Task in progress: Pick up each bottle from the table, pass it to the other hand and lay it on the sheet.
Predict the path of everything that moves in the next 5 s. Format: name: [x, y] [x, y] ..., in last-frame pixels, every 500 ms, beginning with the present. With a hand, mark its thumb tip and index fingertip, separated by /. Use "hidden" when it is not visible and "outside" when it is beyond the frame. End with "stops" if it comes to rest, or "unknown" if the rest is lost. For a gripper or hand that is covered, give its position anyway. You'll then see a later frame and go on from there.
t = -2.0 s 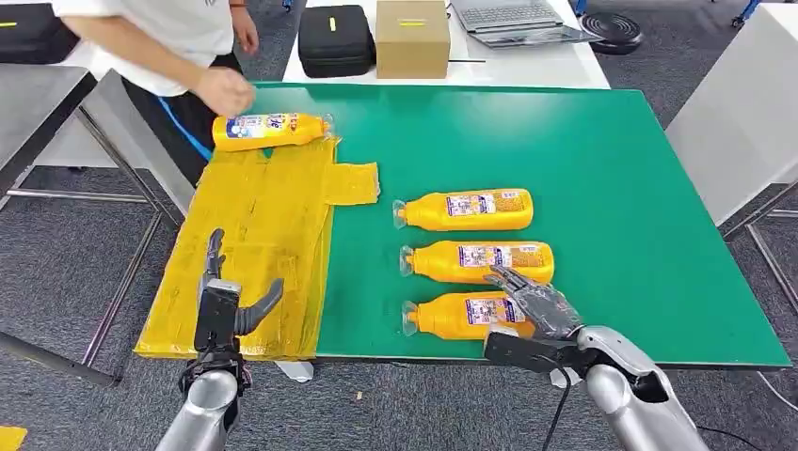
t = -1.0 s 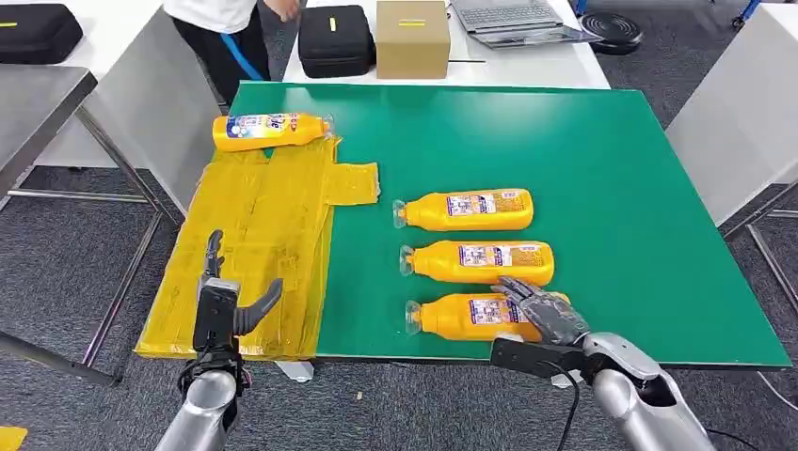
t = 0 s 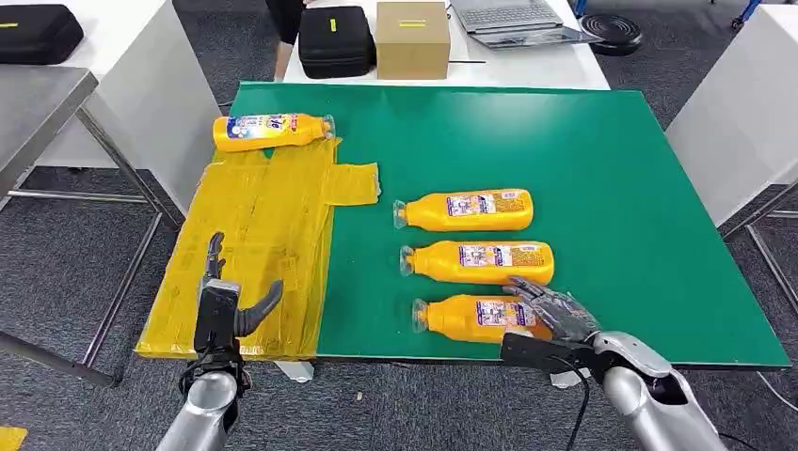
orange detergent bottle: [497, 318] [499, 321] [499, 321] [441, 285] [419, 249] [407, 245] [383, 258] [360, 268] [344, 278] [347, 286] [343, 292]
left robot hand: [279, 284]/[221, 234] [279, 284]/[219, 234] [278, 284]/[219, 234] [279, 285]/[218, 235] [278, 282]/[217, 234] [278, 298]/[295, 269] [278, 299]/[303, 267] [294, 285]/[301, 253] [299, 280]/[305, 243] stops
right robot hand: [510, 333]/[504, 288] [516, 339]/[509, 299] [516, 339]/[509, 299] [466, 318]/[460, 265] [441, 287]/[440, 230] [425, 284]/[430, 228] [404, 295]/[407, 240] [381, 308]/[382, 251] [366, 318]/[367, 263] [372, 325]/[371, 272] [368, 328]/[368, 277]

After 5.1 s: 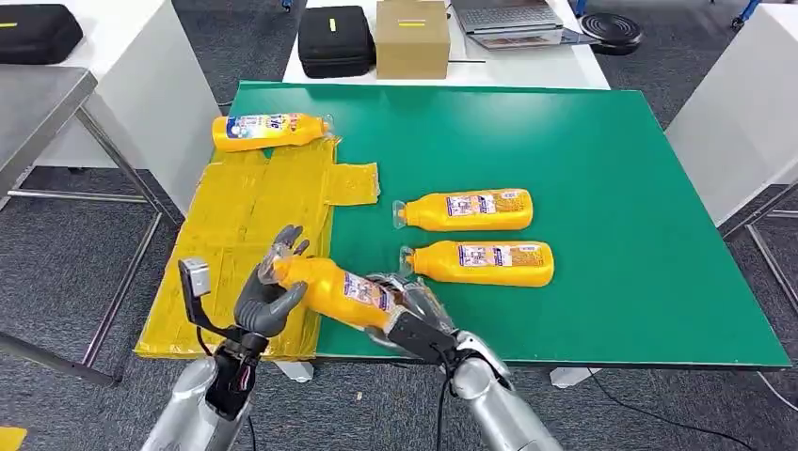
orange detergent bottle: [342, 293] [324, 300] [324, 300] [324, 300] [322, 301] [321, 302] [305, 283] [268, 242] [240, 221] [235, 228] [242, 244]
left robot hand: [303, 285]/[308, 242] [307, 284]/[314, 258] [303, 278]/[313, 260] [299, 273]/[311, 263] [298, 272]/[309, 263] [294, 268]/[306, 262] [275, 250]/[285, 245] [245, 218]/[244, 208] [244, 217]/[236, 192] [265, 258]/[272, 210] [288, 284]/[304, 245]
right robot hand: [367, 329]/[367, 278] [350, 338]/[348, 285] [350, 337]/[347, 284] [349, 338]/[350, 276] [356, 326]/[360, 258] [380, 290]/[373, 235] [394, 269]/[383, 228] [411, 262]/[402, 226] [430, 272]/[422, 225] [452, 264]/[445, 216] [458, 251]/[448, 199]

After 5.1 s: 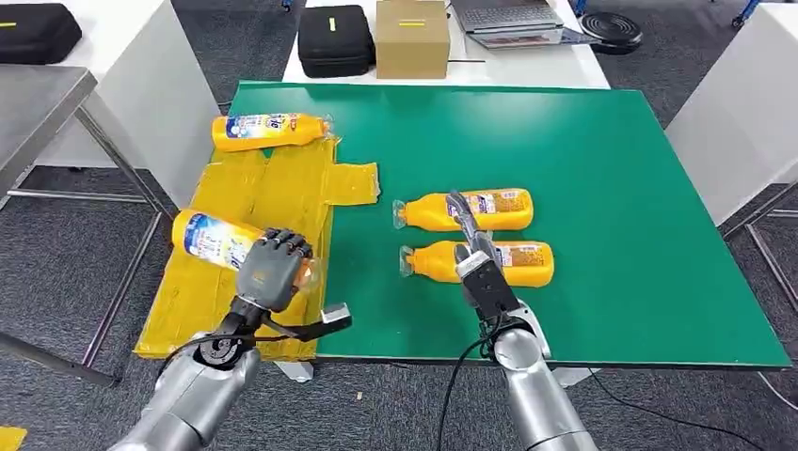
orange detergent bottle: [243, 247] [244, 256] [238, 262] stops
left robot hand: [291, 287]/[308, 250] [289, 296]/[309, 260] [284, 300]/[304, 263] [282, 297]/[301, 259] [287, 293]/[307, 250] [293, 288]/[313, 239] [298, 286]/[318, 232] [298, 287]/[318, 235] [299, 289]/[316, 242] [299, 291]/[314, 249] [303, 291]/[320, 241]
right robot hand: [459, 249]/[448, 197] [458, 249]/[446, 196] [457, 250]/[444, 197] [454, 253]/[442, 203] [451, 252]/[440, 203] [450, 249]/[438, 201] [449, 247]/[436, 199] [449, 248]/[437, 200] [450, 256]/[439, 209] [451, 265]/[440, 217] [451, 265]/[441, 217]

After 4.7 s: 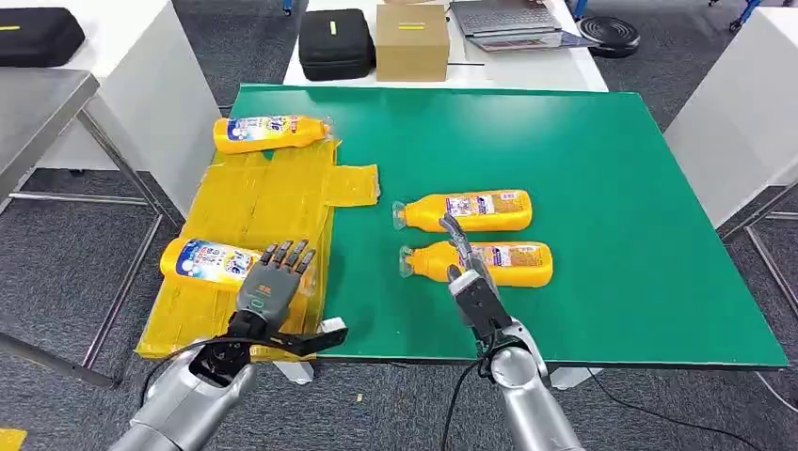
orange detergent bottle: [480, 263] [480, 263] [480, 263] [480, 263] [480, 263] [480, 263] [479, 263] [477, 264] [467, 260] [442, 251] [418, 245]
left robot hand: [299, 292]/[313, 252] [306, 290]/[326, 232] [303, 278]/[286, 209] [299, 269]/[253, 198] [300, 268]/[252, 202] [300, 267]/[252, 207] [301, 267]/[252, 210] [301, 268]/[252, 211] stops
right robot hand: [451, 269]/[441, 221] [451, 262]/[441, 213] [446, 263]/[451, 210] [450, 269]/[464, 212] [472, 280]/[478, 219] [494, 290]/[492, 226] [501, 293]/[496, 233] [500, 290]/[493, 239] [491, 288]/[484, 240] [470, 284]/[464, 234] [450, 283]/[445, 230]

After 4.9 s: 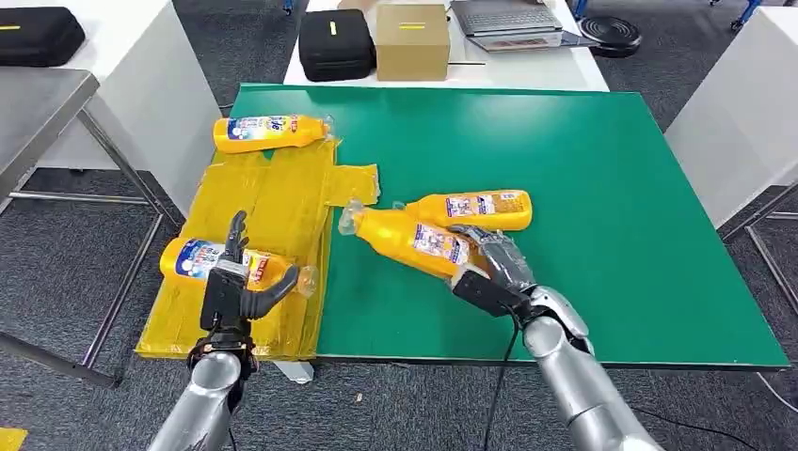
orange detergent bottle: [423, 244] [401, 249] [380, 253] [359, 258] [354, 267] [349, 275] [345, 281] [344, 282] [343, 284] [344, 293] [343, 294]
left robot hand: [295, 269]/[243, 213] [299, 270]/[265, 223] [303, 270]/[287, 233] [307, 270]/[309, 243] [309, 268]/[316, 240] [311, 267]/[324, 237] [314, 264]/[329, 237] [320, 262]/[332, 240] [327, 260]/[335, 244] [330, 264]/[338, 249] [324, 260]/[334, 247]
right robot hand: [454, 282]/[449, 229] [432, 288]/[429, 233] [411, 294]/[409, 237] [389, 300]/[389, 240] [381, 309]/[381, 251] [373, 318]/[374, 261] [367, 323]/[369, 267] [365, 324]/[367, 269] [363, 325]/[366, 270] [361, 312]/[370, 250] [372, 299]/[370, 233]

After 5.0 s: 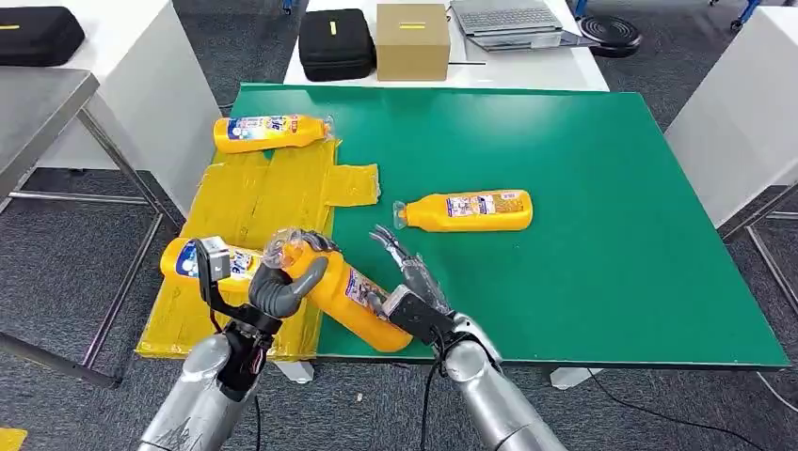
orange detergent bottle: [343, 294] [337, 283] [272, 192] [252, 187] [232, 182] [229, 184] [263, 198] [282, 207] [248, 201] [214, 195] [187, 191]
left robot hand: [324, 260]/[334, 247] [302, 245]/[323, 234] [233, 161]/[242, 147] [242, 179]/[250, 151] [251, 198]/[259, 156] [274, 221]/[286, 173] [308, 243]/[324, 206] [329, 258]/[349, 229] [302, 243]/[317, 207] [275, 227]/[285, 185] [253, 214]/[259, 168]
right robot hand: [372, 299]/[370, 233] [393, 288]/[374, 230] [428, 275]/[408, 222] [439, 280]/[419, 223] [451, 284]/[430, 224] [461, 284]/[438, 222] [459, 290]/[429, 222] stops

